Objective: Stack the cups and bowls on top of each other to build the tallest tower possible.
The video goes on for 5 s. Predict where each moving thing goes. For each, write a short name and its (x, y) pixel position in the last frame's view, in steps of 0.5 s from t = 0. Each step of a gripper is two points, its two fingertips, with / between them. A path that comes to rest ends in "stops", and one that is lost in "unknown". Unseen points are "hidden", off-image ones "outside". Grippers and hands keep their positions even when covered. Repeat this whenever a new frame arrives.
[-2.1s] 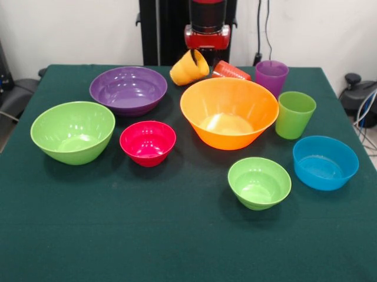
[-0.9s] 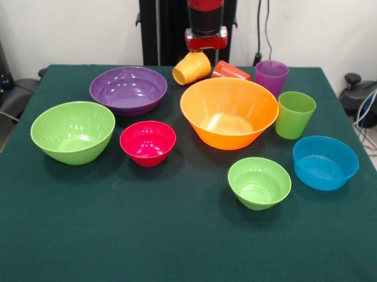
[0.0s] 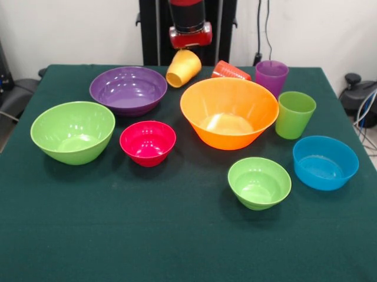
yellow cup: (184, 68) (184, 70) (183, 71) (180, 71) (174, 71) (165, 69) (162, 69) (163, 68) (166, 69) stops
gripper: (197, 65)/(197, 65) (202, 68)/(202, 68) (199, 65)/(199, 65) (190, 60)/(190, 60) (170, 61)/(170, 61) (157, 68)/(157, 68) (155, 68)/(155, 68) (156, 68)/(156, 68) (172, 68)/(172, 68) (186, 67)/(186, 67) (183, 58)/(183, 58)

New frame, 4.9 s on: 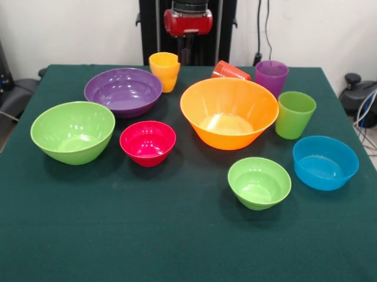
gripper: (185, 60)/(185, 60) (182, 54)/(182, 54) (189, 59)/(189, 59) (203, 65)/(203, 65) (213, 65)/(213, 65) (220, 60)/(220, 60) (221, 56)/(221, 56) (214, 53)/(214, 53) (209, 56)/(209, 56) (206, 65)/(206, 65) (209, 70)/(209, 70)

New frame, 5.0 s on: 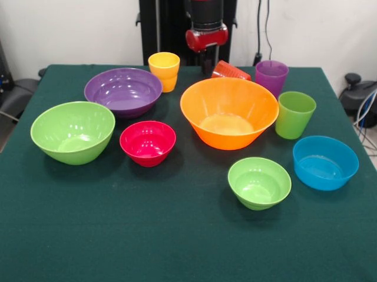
gripper: (209, 70)/(209, 70) (210, 72)/(210, 72) (213, 75)/(213, 75) (224, 70)/(224, 70) (230, 63)/(230, 63) (235, 64)/(235, 64) (230, 72)/(230, 72) (215, 72)/(215, 72) (199, 72)/(199, 72) (194, 73)/(194, 73) (201, 77)/(201, 77)

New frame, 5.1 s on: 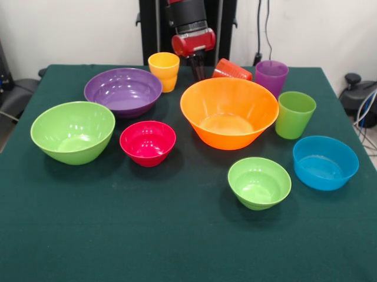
red-orange ribbed cup: (232, 75) (232, 75) (232, 75) (232, 75) (234, 73) (235, 71) (237, 68) (241, 67) (246, 72) (245, 75) (229, 72)
purple cup: (270, 81) (270, 81) (270, 81) (270, 81) (270, 81) (270, 81) (271, 81) (272, 81) (281, 83) (274, 86) (272, 87)
gripper: (202, 78)/(202, 78) (214, 71)/(214, 71) (222, 69)/(222, 69) (222, 72)/(222, 72) (230, 71)/(230, 71) (237, 65)/(237, 65) (240, 62)/(240, 62) (249, 60)/(249, 60) (254, 64)/(254, 64) (256, 67)/(256, 67) (237, 72)/(237, 72)

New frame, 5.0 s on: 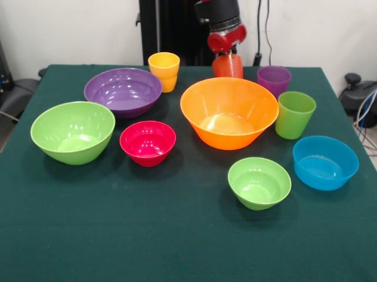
red-orange ribbed cup: (229, 72) (224, 73) (226, 79) (226, 90) (225, 92) (224, 93) (224, 93) (223, 94) (221, 95) (217, 95) (214, 96)
large orange bowl: (229, 112) (229, 112) (229, 112) (230, 127) (229, 130) (229, 130) (229, 130) (229, 131) (230, 135) stops
small green bowl: (259, 183) (259, 183) (259, 183) (259, 184) (260, 186) (260, 186) (260, 186) (261, 188) (263, 192) stops
gripper: (237, 72)/(237, 72) (228, 72)/(228, 72) (228, 82)/(228, 82) (231, 78)/(231, 78) (233, 76)/(233, 76) (228, 77)/(228, 77) (222, 79)/(222, 79) (226, 86)/(226, 86) (228, 89)/(228, 89) (221, 90)/(221, 90) (217, 89)/(217, 89)

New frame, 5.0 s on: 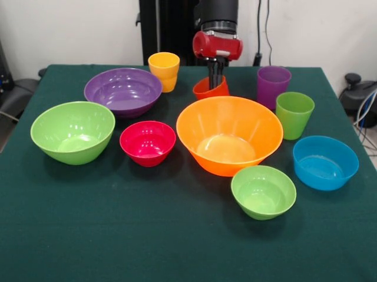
red-orange ribbed cup: (214, 96) (213, 97) (210, 98) (207, 98) stops
gripper: (217, 89)/(217, 89) (219, 88)/(219, 88) (228, 84)/(228, 84) (233, 84)/(233, 84) (239, 75)/(239, 75) (233, 63)/(233, 63) (226, 61)/(226, 61) (203, 62)/(203, 62) (207, 61)/(198, 67) (211, 62)/(201, 68) (232, 64)/(218, 69)

